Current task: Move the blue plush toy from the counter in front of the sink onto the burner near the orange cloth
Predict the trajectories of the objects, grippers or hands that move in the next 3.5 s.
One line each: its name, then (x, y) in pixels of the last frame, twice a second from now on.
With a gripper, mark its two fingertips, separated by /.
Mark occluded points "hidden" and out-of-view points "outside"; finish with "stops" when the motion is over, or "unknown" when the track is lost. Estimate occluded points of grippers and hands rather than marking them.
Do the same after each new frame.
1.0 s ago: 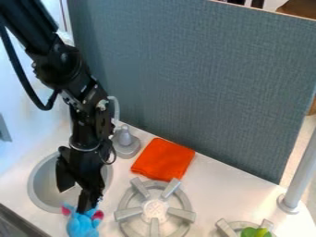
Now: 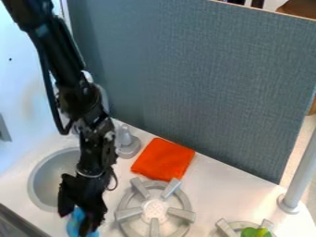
blue plush toy: (82, 222) (86, 207) (97, 198) (120, 200) (143, 202) (153, 201) stops
black robot gripper: (63, 215)/(83, 235) (66, 204)/(79, 217) (77, 197)/(85, 206) (99, 197)/(108, 207) (122, 196)/(132, 208) (122, 173)/(138, 189) (123, 135)/(141, 151) (124, 137)/(145, 149)

